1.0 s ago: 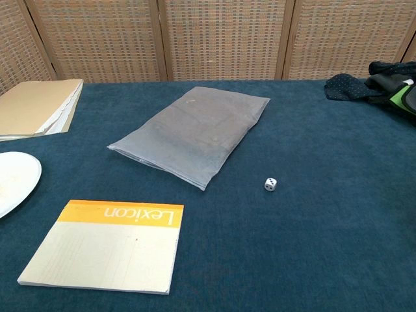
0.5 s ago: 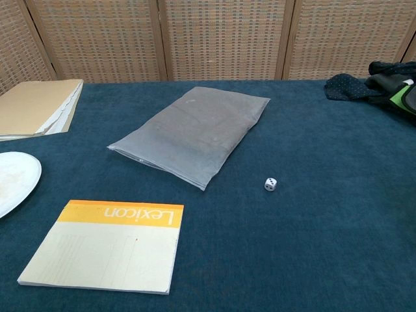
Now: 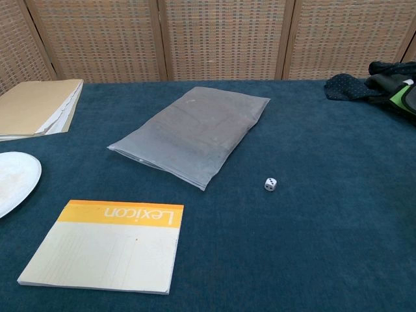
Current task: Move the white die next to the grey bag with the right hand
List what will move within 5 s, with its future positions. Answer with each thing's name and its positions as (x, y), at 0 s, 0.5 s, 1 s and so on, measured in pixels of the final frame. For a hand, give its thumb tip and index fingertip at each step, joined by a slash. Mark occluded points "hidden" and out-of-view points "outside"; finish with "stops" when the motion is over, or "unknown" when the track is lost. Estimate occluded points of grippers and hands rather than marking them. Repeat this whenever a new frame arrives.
white die: (270, 185) (270, 185) (270, 185) (270, 185) (270, 185) (270, 185) (270, 185) (270, 185) (270, 185) (265, 164) (302, 121)
right robot hand: outside (369, 182)/(340, 115) (331, 188)/(313, 137) (293, 191)/(284, 156) (283, 191)/(279, 164) (279, 193)/(278, 169) (278, 190)/(278, 171) (271, 194)/(271, 177) (268, 192)/(270, 179) (263, 172)/(266, 158) (300, 128)/(303, 115)

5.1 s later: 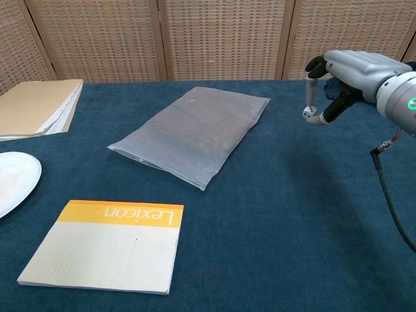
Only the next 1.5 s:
white die: (309, 112) (274, 135) (263, 127) (263, 127)
right robot hand: (307, 120)/(311, 106) (317, 129)/(305, 94) (340, 142)/(324, 94) (403, 170)/(393, 112)

